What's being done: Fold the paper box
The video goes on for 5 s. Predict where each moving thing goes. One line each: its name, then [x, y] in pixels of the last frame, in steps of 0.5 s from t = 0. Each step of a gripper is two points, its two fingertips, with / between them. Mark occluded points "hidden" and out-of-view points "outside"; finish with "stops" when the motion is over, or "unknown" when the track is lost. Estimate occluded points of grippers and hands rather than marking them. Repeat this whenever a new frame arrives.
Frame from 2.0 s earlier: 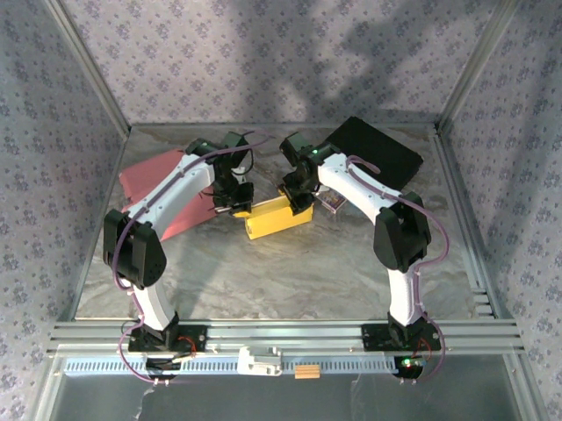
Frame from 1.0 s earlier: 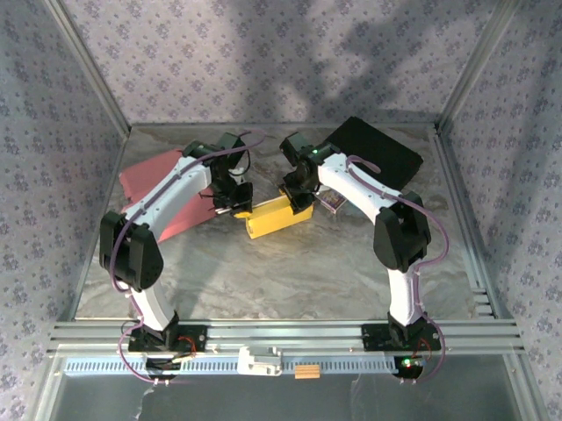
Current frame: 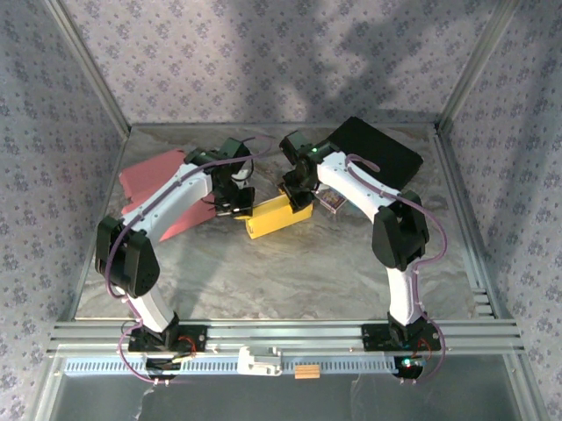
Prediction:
robot's left gripper: [247, 217]/[248, 217] [249, 216]/[250, 216] [251, 216]/[252, 216] [252, 215]/[252, 215] [253, 217]/[254, 217] [254, 219]/[255, 219] [254, 216]/[257, 216] [254, 216]/[264, 212] [254, 215]/[263, 210] [245, 204]/[253, 196] [244, 209]/[251, 201]

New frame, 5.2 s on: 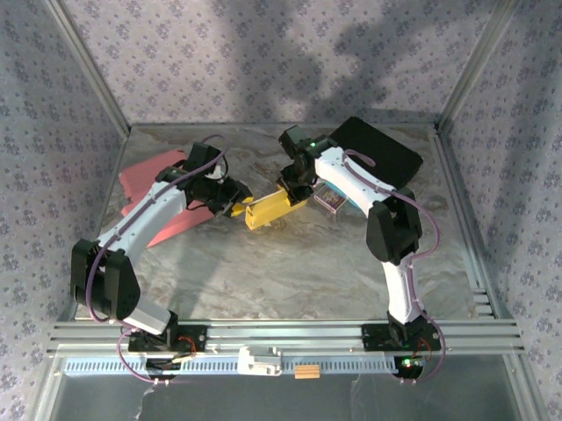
yellow paper box: [275, 207] [275, 207] [276, 206] [285, 209] [294, 209] stops
robot's left gripper: [243, 209]/[251, 200] [248, 205]/[254, 200] [247, 211]/[255, 209] [242, 200]/[254, 198] [258, 201]/[268, 202] [260, 197]/[266, 198] stops
robot's right gripper: [283, 194]/[288, 202] [283, 194]/[288, 202] [283, 194]/[287, 202] [291, 197]/[294, 205] [303, 199]/[306, 207] stops

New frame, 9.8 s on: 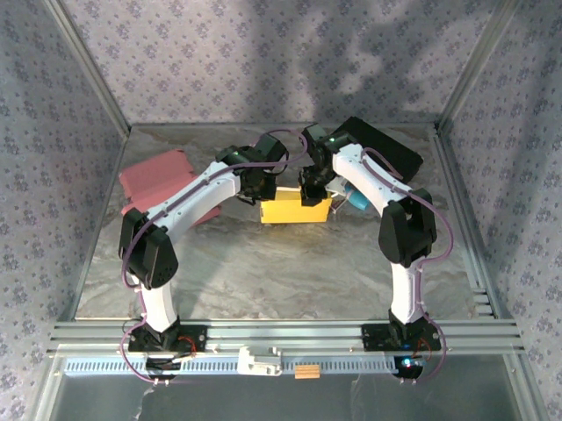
robot's right gripper: [302, 197]/[303, 204] [302, 197]/[303, 204] [301, 197]/[302, 203] [300, 196]/[301, 203] [300, 196]/[301, 203] [300, 196]/[301, 202] [300, 196]/[301, 202] [300, 193]/[302, 203] [299, 189]/[302, 202] [297, 178]/[303, 199] [297, 175]/[308, 201]

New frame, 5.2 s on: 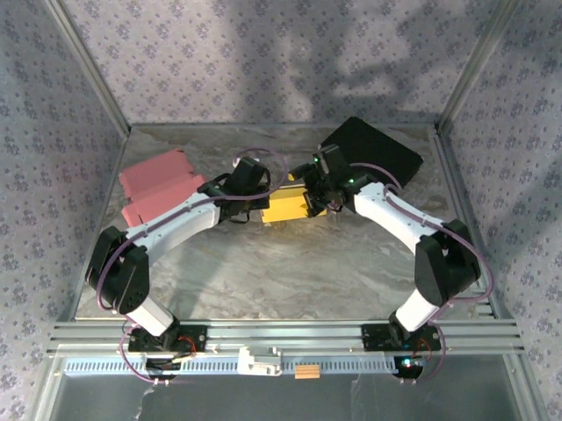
robot's left gripper: [260, 197]/[261, 197] [261, 197]/[261, 197] [261, 198]/[263, 197] [258, 203]/[266, 203] [260, 211]/[268, 211] [246, 200]/[255, 195] [252, 200]/[259, 192] [255, 201]/[260, 194] [257, 200]/[260, 196] stops
robot's right gripper: [292, 179]/[302, 205] [286, 184]/[292, 203] [287, 189]/[290, 199] [285, 188]/[288, 197] [283, 186]/[285, 195] [283, 187]/[285, 195] [283, 187]/[285, 195] [282, 186]/[285, 193] [283, 186]/[285, 194] [283, 186]/[287, 197] [315, 162]/[322, 179]

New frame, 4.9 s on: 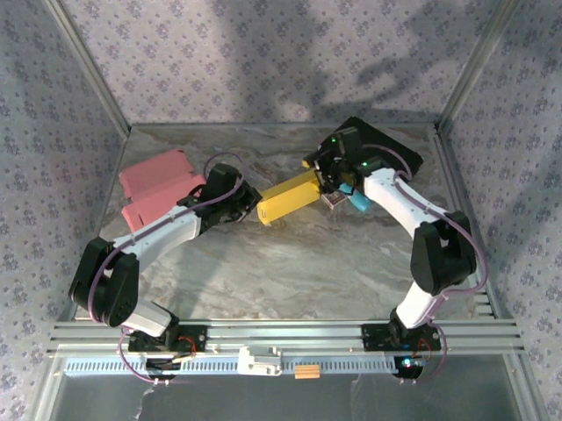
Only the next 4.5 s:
yellow paper box: [289, 197] [289, 197] [289, 197] [289, 198] [289, 201] [284, 206] [279, 200] [271, 190] [267, 182] [263, 174]
robot's left gripper: [258, 200]/[259, 199] [258, 200]/[259, 199] [258, 200]/[259, 199] [259, 201]/[260, 200] [259, 209]/[261, 207] [247, 239]/[254, 236] [214, 221]/[221, 214] [189, 236]/[197, 229] [171, 222]/[179, 214] [157, 201]/[164, 195]
robot's right gripper: [305, 165]/[312, 182] [325, 167]/[331, 182] [322, 176]/[328, 188] [322, 180]/[328, 190] [323, 191]/[329, 201] [328, 231]/[336, 243] [287, 212]/[299, 231] [272, 186]/[279, 203] [279, 170]/[286, 188] [278, 184]/[290, 200]

